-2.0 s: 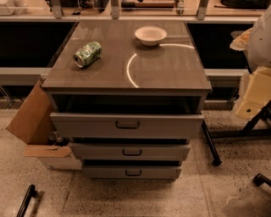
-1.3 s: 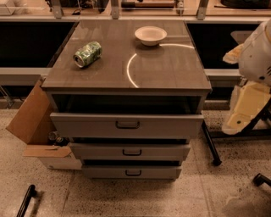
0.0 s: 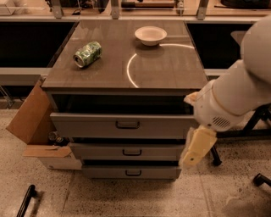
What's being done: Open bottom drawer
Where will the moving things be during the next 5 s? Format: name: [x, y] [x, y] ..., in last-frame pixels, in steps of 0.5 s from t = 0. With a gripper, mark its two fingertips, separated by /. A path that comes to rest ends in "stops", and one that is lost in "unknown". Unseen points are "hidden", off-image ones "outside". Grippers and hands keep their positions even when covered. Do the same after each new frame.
robot gripper with yellow fingers: [185, 99]/[184, 166] [148, 134]/[145, 201] [141, 143]/[139, 209] [143, 149]/[141, 210] [147, 160]/[148, 214] [151, 167]/[152, 215] [152, 170]/[154, 215] [152, 168]/[154, 214] [152, 168]/[155, 212] [152, 169]/[156, 211] [153, 170]/[158, 209]

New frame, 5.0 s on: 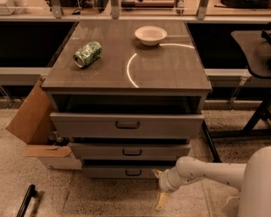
gray drawer with black handle: [132, 170] [132, 170] [132, 170] [132, 170] [132, 170] [131, 172] [131, 178] [130, 181] [130, 185] stops
robot gripper with yellow fingers: [153, 170]/[158, 209] [154, 168]/[158, 205] [155, 166]/[158, 201] [156, 163]/[158, 197] [157, 161]/[157, 194] [156, 166]/[154, 188] [156, 177]/[156, 186] [155, 185]/[155, 194] [155, 193]/[155, 202] stops

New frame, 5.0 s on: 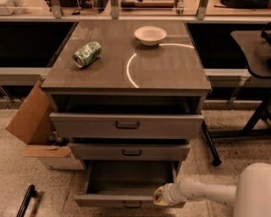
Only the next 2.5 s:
robot gripper with yellow fingers: [155, 193]/[155, 202] [155, 193]/[155, 202] [155, 193]/[155, 202] [154, 186]/[154, 209] [157, 181]/[159, 214] [160, 178]/[163, 215]

